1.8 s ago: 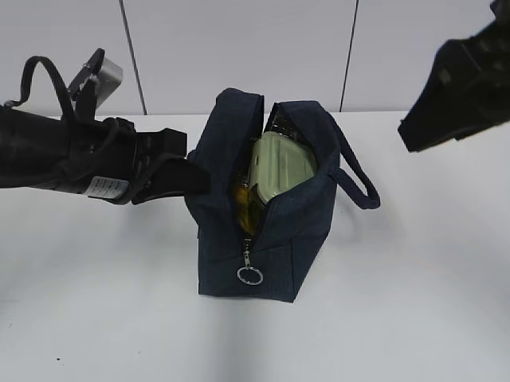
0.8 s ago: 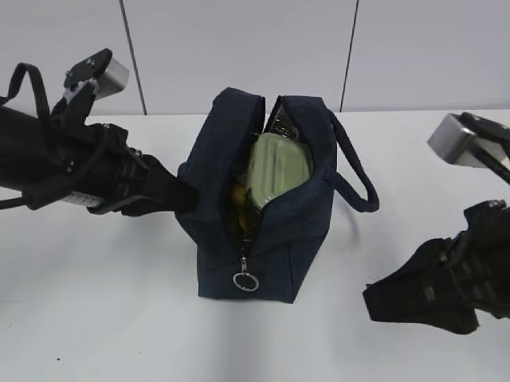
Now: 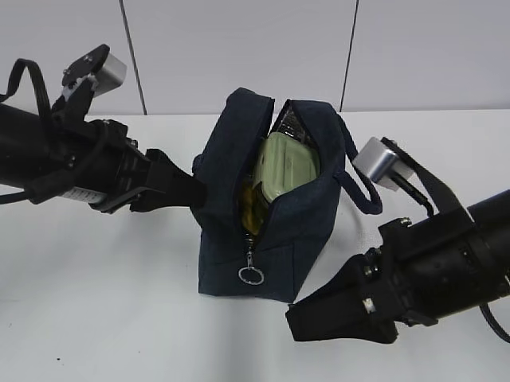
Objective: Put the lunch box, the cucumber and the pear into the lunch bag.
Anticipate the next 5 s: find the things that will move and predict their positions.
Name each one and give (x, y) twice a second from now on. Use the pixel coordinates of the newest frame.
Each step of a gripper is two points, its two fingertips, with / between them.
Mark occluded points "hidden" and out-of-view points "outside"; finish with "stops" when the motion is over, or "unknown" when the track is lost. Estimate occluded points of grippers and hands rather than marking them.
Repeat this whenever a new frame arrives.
navy lunch bag: (267, 196) (275, 193) (327, 203) stops
robot's left gripper: (185, 195)/(202, 196) (190, 196)/(206, 196) (198, 186)/(215, 182) (211, 172)/(226, 166) (250, 129)/(267, 138) (291, 163)/(309, 181) (317, 176)/(332, 201) (374, 184)/(392, 213) (393, 195)/(419, 220) (365, 192)/(391, 214) (354, 211)/(379, 234)
robot's right gripper: (296, 321)/(313, 311) (296, 317)/(312, 304) (297, 316)/(313, 303) (307, 324)/(322, 308) (330, 345)/(345, 327) (373, 318)/(390, 303) (411, 295)/(432, 283) (467, 274)/(492, 265) (478, 270)/(505, 261) stops

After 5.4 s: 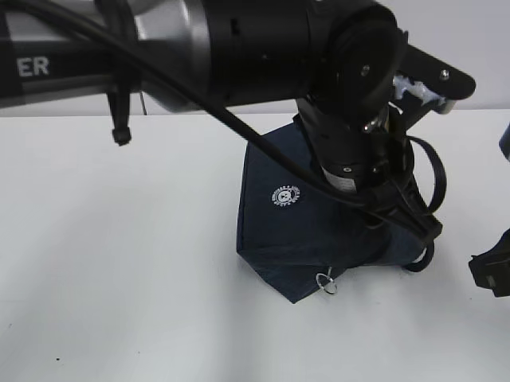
navy lunch bag: (328, 201) (321, 202) (307, 197) (298, 193) (295, 191) (292, 188) (292, 188) (292, 188) (291, 187) (290, 185) (289, 182)
pale green lunch box: hidden (350, 221) (328, 209) (315, 201) (311, 198) (307, 194) (307, 193) stops
robot's left gripper: (359, 193)/(384, 216) (348, 199)/(348, 199) (305, 173)/(306, 173) (290, 163)/(290, 163) (279, 160)/(279, 160) (276, 155)/(276, 155) (276, 156)/(276, 156) (278, 155)/(278, 155) (278, 155)/(278, 155) (279, 155)/(279, 155) (283, 153)/(283, 153)
robot's right gripper: (481, 273)/(507, 264) (482, 273)/(508, 263) (477, 270)/(503, 261) (441, 265)/(465, 257) (387, 285)/(405, 276) (341, 278)/(354, 267) (307, 333)/(317, 320) (281, 305)/(290, 293) (276, 290)/(284, 275) (273, 258)/(281, 244) (266, 258)/(274, 246)

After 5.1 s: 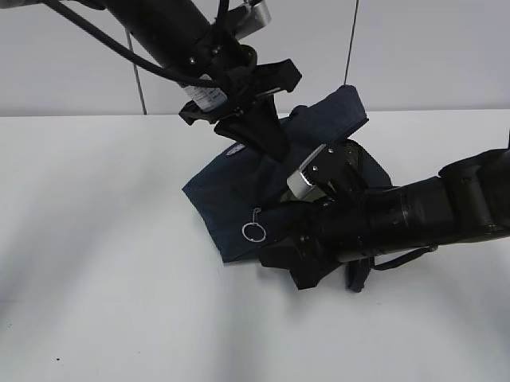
robot's left gripper: (283, 152)/(283, 152) (284, 152)/(284, 152) (290, 154)/(290, 154) (297, 152)/(297, 152) (296, 152)/(296, 152) (297, 151)/(297, 151) (283, 160)/(283, 160) (269, 165)/(270, 165) (267, 165)/(269, 165) (261, 162)/(263, 162) (273, 156)/(276, 156)
robot's right gripper: (265, 254)/(274, 243) (272, 253)/(281, 241) (285, 237)/(295, 226) (277, 239)/(286, 228) (268, 233)/(274, 224) (268, 228)/(268, 228) (274, 231)/(275, 231) (291, 198)/(291, 197) (315, 159)/(315, 159) (321, 140)/(321, 140) (334, 126)/(334, 126)

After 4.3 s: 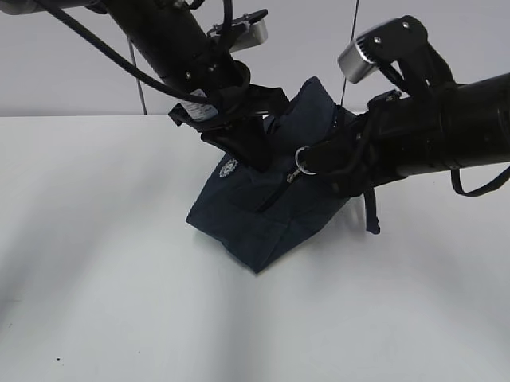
navy lunch bag: (279, 179) (283, 177) (287, 175) (292, 174) (292, 174) (292, 174) (292, 174) (290, 175) (287, 177) (282, 179) (273, 182)
robot's left gripper: (259, 165)/(261, 165) (270, 158)/(272, 158) (278, 147)/(282, 146) (266, 126)/(282, 121) (269, 132)/(288, 133) (278, 156)/(298, 168) (282, 169)/(303, 180) (280, 187)/(282, 188) (268, 187)/(268, 188) (256, 188)/(257, 189) (236, 211)/(237, 211)
robot's right gripper: (316, 155)/(316, 155) (334, 124)/(334, 123) (333, 134)/(334, 133) (336, 139)/(336, 139) (336, 139)/(336, 139) (336, 139)/(336, 139) (336, 139)/(336, 139) (336, 139)/(336, 139) (340, 129)/(340, 129) (339, 101)/(339, 101) (326, 80)/(326, 80)

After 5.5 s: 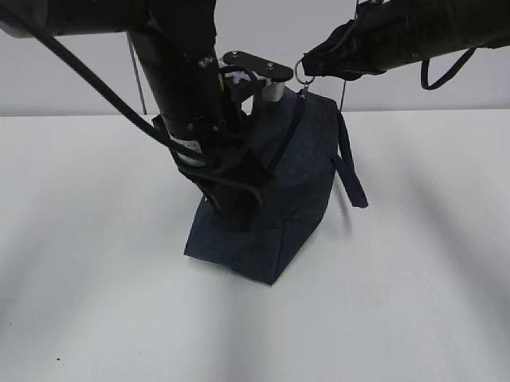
navy lunch bag: (265, 185) (254, 191) (247, 195) (250, 200) (252, 201) (254, 203) (253, 204) (239, 204) (231, 201) (233, 198) (239, 184)
robot's left gripper: (228, 208)/(229, 208) (204, 224)/(205, 224) (195, 218)/(196, 218) (183, 214)/(208, 228) (167, 149)/(205, 170) (239, 107)/(278, 119) (244, 118)/(281, 130) (247, 131)/(248, 131) (235, 116)/(235, 116) (244, 112)/(244, 112) (257, 93)/(257, 93)
robot's right gripper: (315, 64)/(315, 64) (310, 65)/(310, 65) (296, 78)/(296, 78) (293, 80)/(294, 80) (292, 81)/(293, 81) (292, 82)/(293, 82) (292, 82)/(292, 82) (292, 82)/(292, 82) (292, 93)/(292, 93) (293, 112)/(293, 112) (295, 111)/(295, 111)

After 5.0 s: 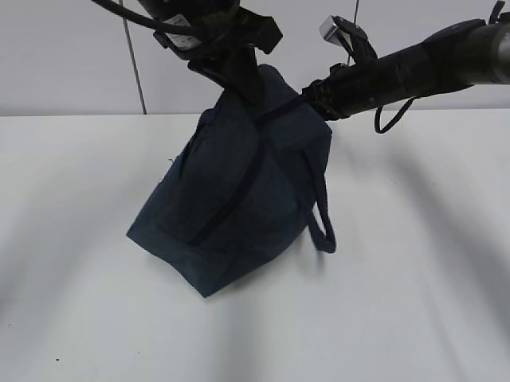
navy lunch bag: (239, 183) (268, 188) (267, 189) (243, 185) (248, 186) (249, 185) (280, 199) (312, 213) stops
robot's left gripper: (258, 93)/(258, 93) (283, 93)/(283, 93) (275, 117)/(275, 117) (218, 128)/(218, 128) (208, 131)/(234, 130) (193, 113)/(224, 115) (152, 100)/(187, 104) (101, 29)/(144, 34) outside/(17, 98) outside outside
robot's right gripper: (295, 113)/(295, 113) (311, 113)/(315, 113) (319, 90)/(336, 90) (325, 67)/(343, 67) (344, 76)/(366, 73) (395, 79)/(425, 74) (404, 90)/(438, 83) (425, 72)/(463, 64) outside outside outside

